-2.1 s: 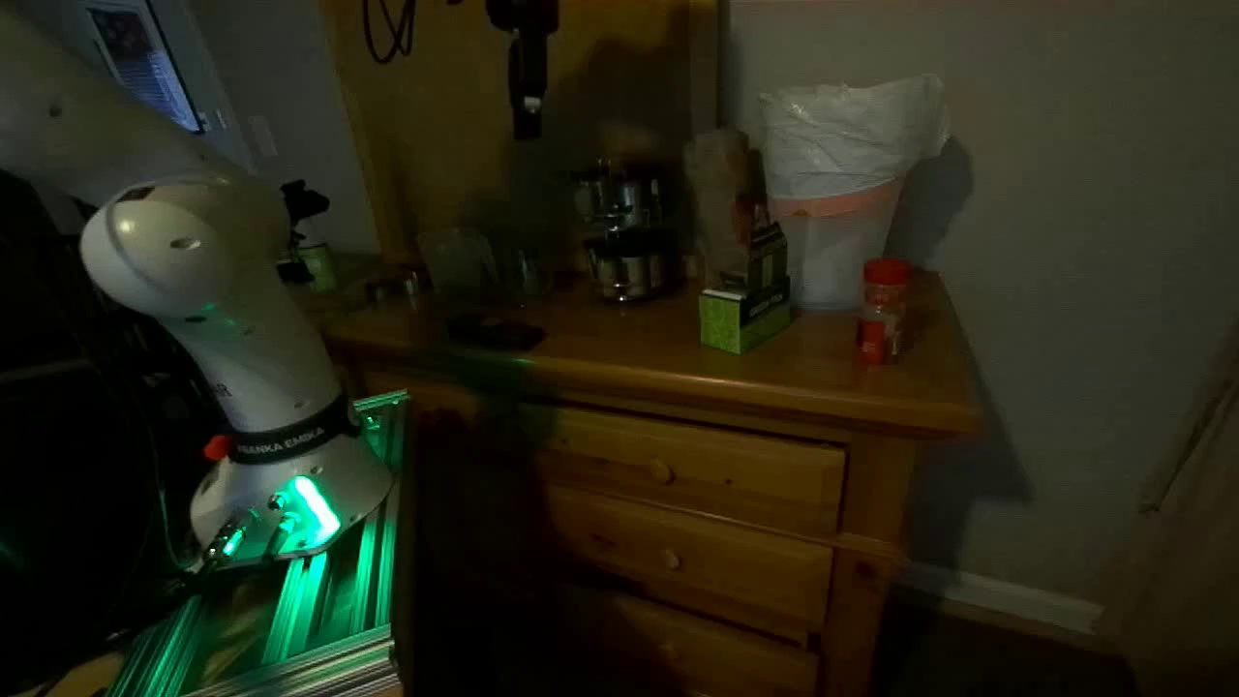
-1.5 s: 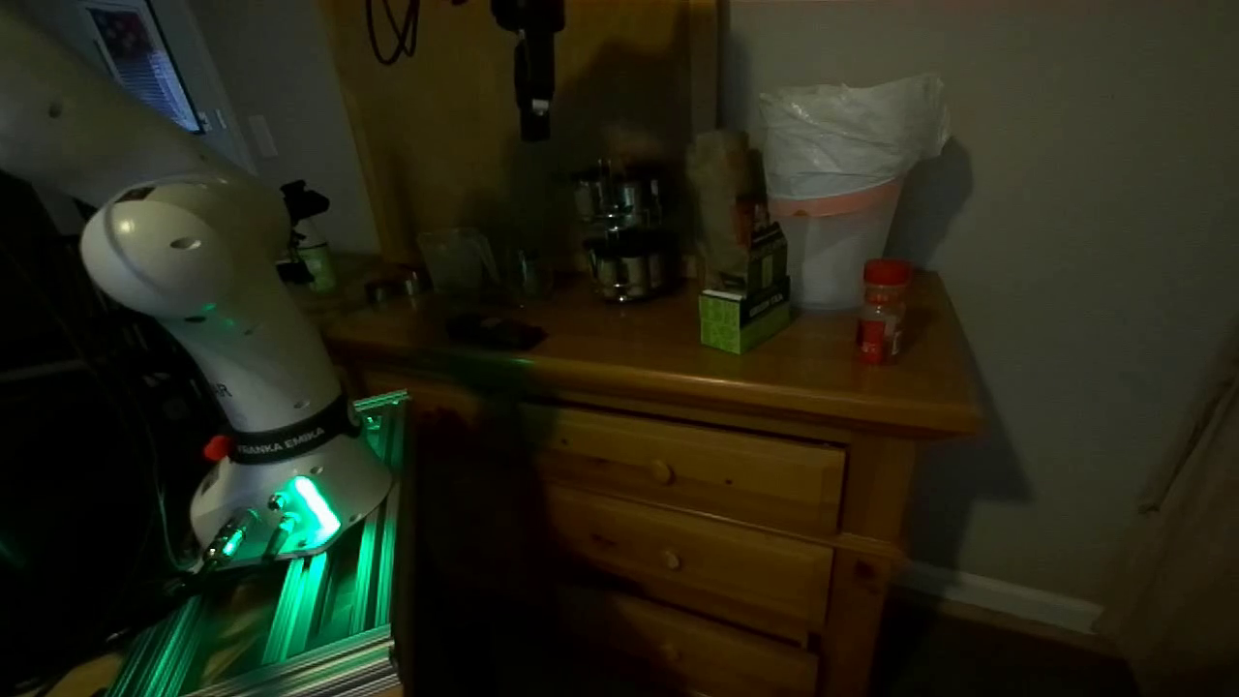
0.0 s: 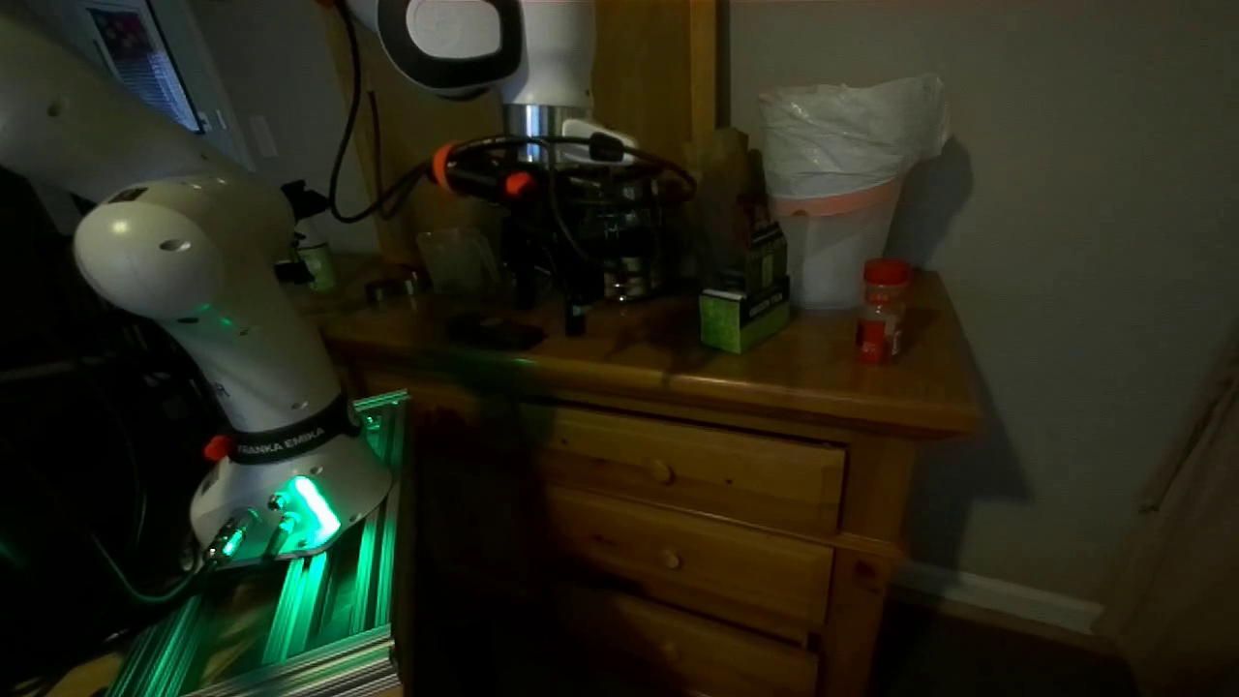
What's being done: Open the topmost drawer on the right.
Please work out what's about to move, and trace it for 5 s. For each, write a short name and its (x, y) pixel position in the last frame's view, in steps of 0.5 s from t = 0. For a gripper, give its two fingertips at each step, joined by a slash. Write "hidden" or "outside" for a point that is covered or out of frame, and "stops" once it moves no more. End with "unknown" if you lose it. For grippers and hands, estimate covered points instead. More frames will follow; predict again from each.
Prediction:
gripper: (575, 333)/(531, 311) (600, 391)/(535, 370) (599, 477)/(528, 454) (600, 481)/(529, 457) (607, 470)/(541, 444) (613, 463)/(548, 443) (613, 464)/(548, 447) (624, 458)/(564, 437) (630, 485)/(578, 453) (631, 487)/(580, 455) (663, 471)/(611, 446)

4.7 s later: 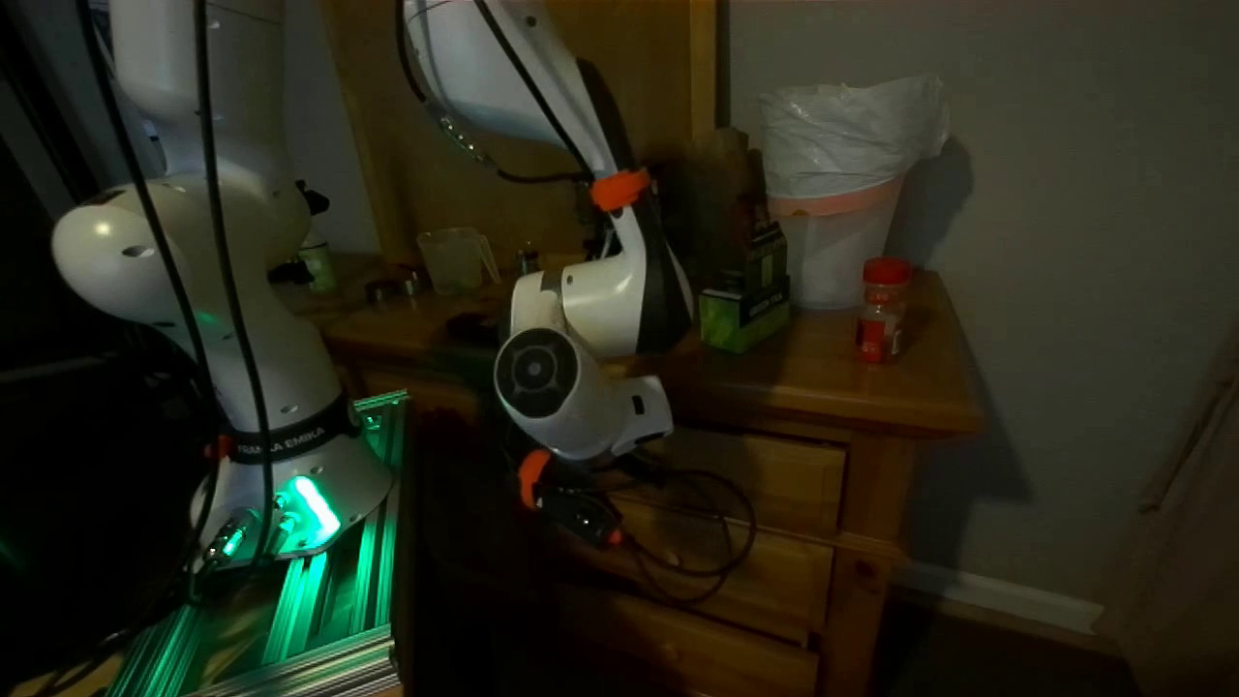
gripper: (647, 479)/(596, 450) (675, 448)/(621, 429) (660, 427)/(604, 418) (645, 482)/(592, 464) (661, 492)/(610, 470) (658, 499)/(608, 477) (689, 453)/(637, 438) (677, 461)/(625, 448) (666, 474)/(614, 460) stops

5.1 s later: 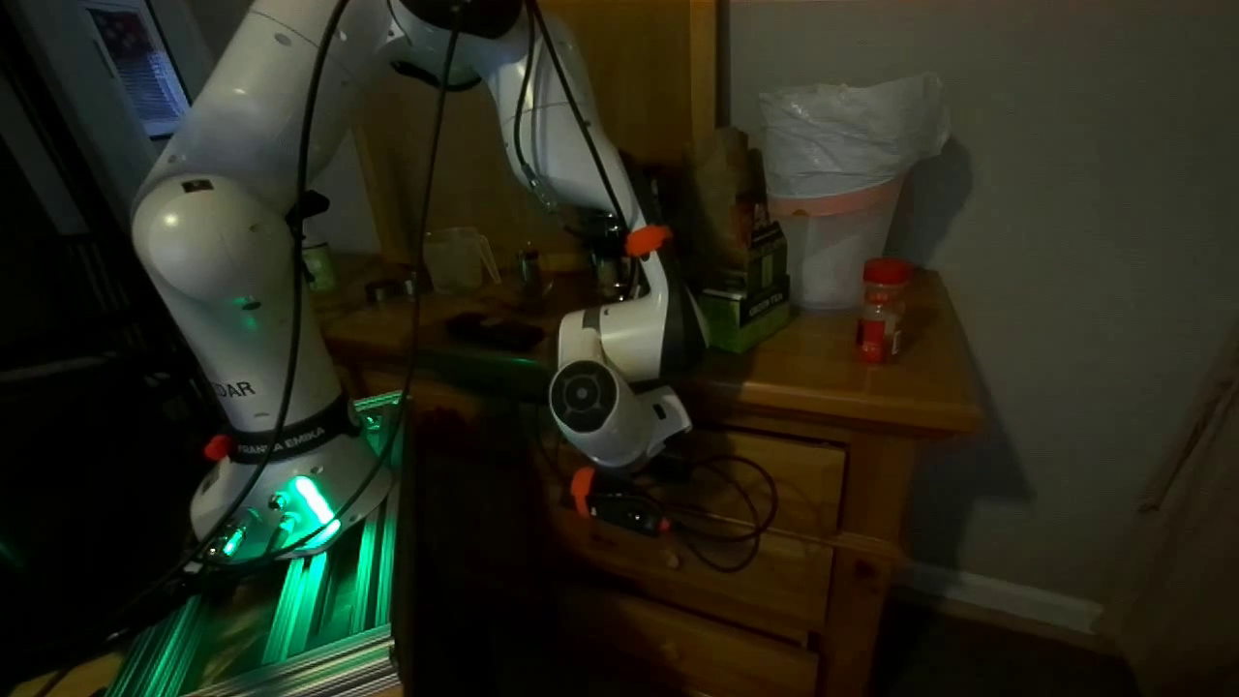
wooden drawer with round knob: (676, 467) (676, 467) (674, 475) (672, 483) (670, 492) stops
gripper: (670, 478)/(623, 464) (668, 476)/(642, 469) (668, 479)/(642, 472) (662, 494)/(634, 486) (647, 518)/(619, 508) (593, 648)/(541, 612) (615, 632)/(555, 596) (631, 529)/(570, 503) (678, 416)/(621, 400) (678, 410)/(621, 395) (670, 407)/(613, 397)

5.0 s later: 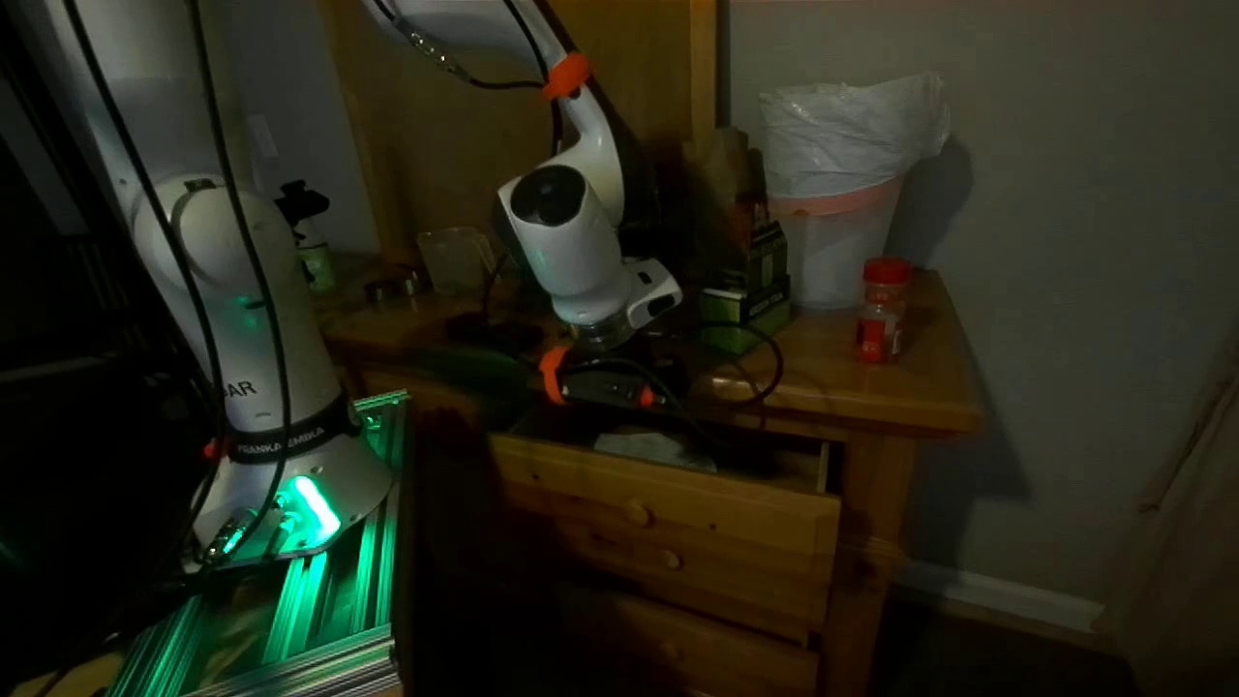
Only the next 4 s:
wooden drawer with round knob: (668, 496) (668, 496) (668, 496) (668, 500) (668, 504) (666, 509) (664, 513) stops
gripper: (670, 407)/(613, 397) (673, 439)/(620, 425) (677, 468)/(624, 456) (684, 486)/(628, 478) (683, 494)/(627, 484) (687, 499)/(632, 485) (702, 511)/(647, 491) (729, 504)/(676, 477) (721, 506)/(667, 472)

